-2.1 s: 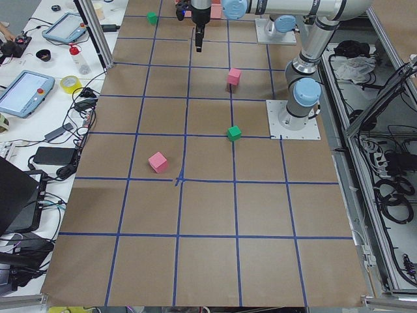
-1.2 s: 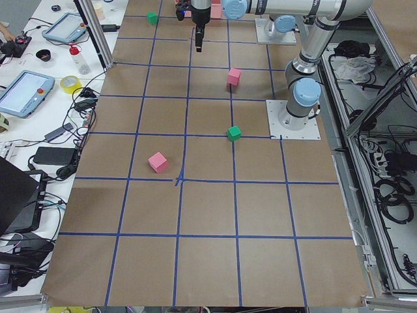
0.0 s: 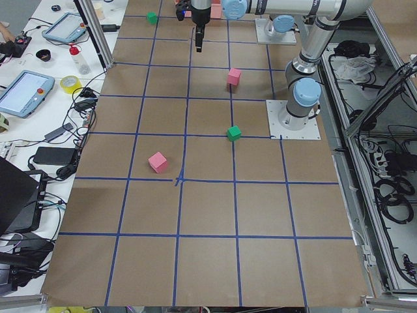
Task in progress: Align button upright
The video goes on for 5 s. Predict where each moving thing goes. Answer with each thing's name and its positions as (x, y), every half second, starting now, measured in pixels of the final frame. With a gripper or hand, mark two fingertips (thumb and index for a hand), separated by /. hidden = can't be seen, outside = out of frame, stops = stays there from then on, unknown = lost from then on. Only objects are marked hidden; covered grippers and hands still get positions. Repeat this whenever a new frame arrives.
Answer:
robot's right gripper: outside outside outside outside (199, 1)/outside (200, 8)/(202, 0) (201, 10)/(203, 4) (202, 6)/(202, 3) outside outside (185, 0)/outside

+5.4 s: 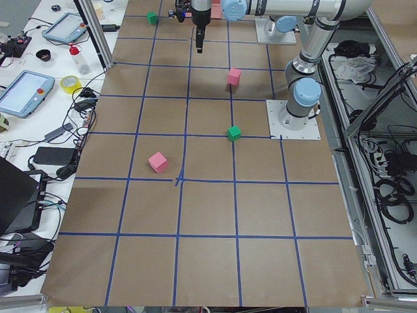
yellow-capped black push button: (174, 14) (174, 30) (173, 46) (173, 62) (175, 67) stops
human hand: (7, 41)/(8, 39) (7, 41)/(9, 39) (7, 42)/(9, 40) (7, 42)/(9, 40) (7, 42)/(9, 40) (7, 42)/(9, 40) (10, 41)/(14, 38) (15, 39)/(19, 36) (14, 40)/(18, 37) stops
robot's left gripper: (200, 54)/(202, 40) (200, 54)/(202, 41) (200, 54)/(202, 41) (200, 54)/(202, 40) (200, 54)/(202, 40) (200, 54)/(202, 41) (200, 53)/(202, 40) (199, 54)/(200, 41) (189, 61)/(189, 49) (179, 67)/(179, 55) (177, 70)/(176, 59)
robot's right gripper: (180, 19)/(181, 15) (176, 42)/(177, 38) (175, 58)/(176, 54) (178, 66)/(179, 62) (180, 71)/(182, 67) (180, 68)/(184, 59) (182, 49)/(185, 40) (186, 15)/(189, 8) (189, 1)/outside outside outside

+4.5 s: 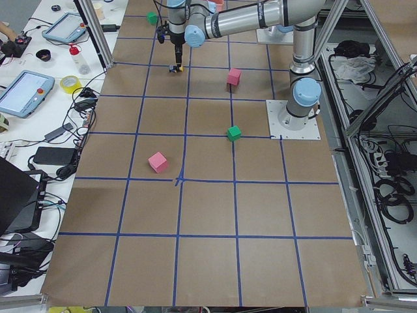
robot's left gripper: (179, 67)/(179, 56) (177, 70)/(176, 59) (179, 71)/(178, 61) (178, 69)/(178, 58) (183, 69)/(185, 59) (190, 66)/(192, 56) (190, 71)/(192, 61) (186, 73)/(188, 63) (185, 75)/(186, 66) stops

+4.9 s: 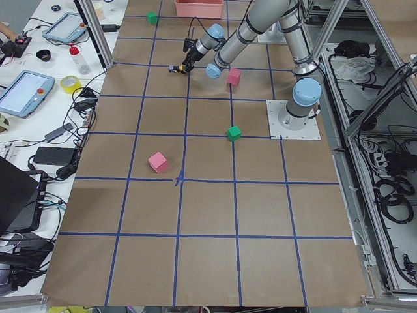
yellow-capped black push button: (176, 68) (176, 68) (175, 68) (175, 68) (174, 64) (174, 61) (180, 58) (191, 56) (189, 58) (188, 59) (187, 61)
robot's left gripper: (182, 74)/(183, 66) (182, 73)/(182, 67) (181, 72)/(182, 67) (181, 71)/(182, 67) (180, 68)/(180, 63) (178, 61)/(178, 57) (188, 58)/(188, 53) (198, 53)/(196, 48) (194, 52)/(191, 47) (190, 56)/(187, 51) (192, 58)/(188, 53)

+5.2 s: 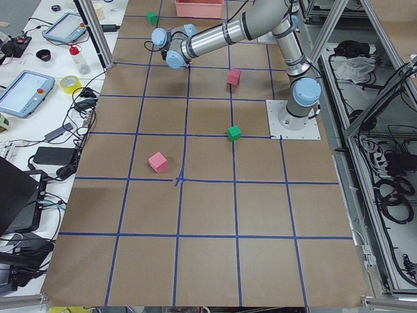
robot's left gripper: (192, 58)/(189, 53) (193, 60)/(188, 53) (193, 58)/(185, 46) (197, 49)/(193, 36) (199, 46)/(200, 34) (193, 50)/(196, 37) stops

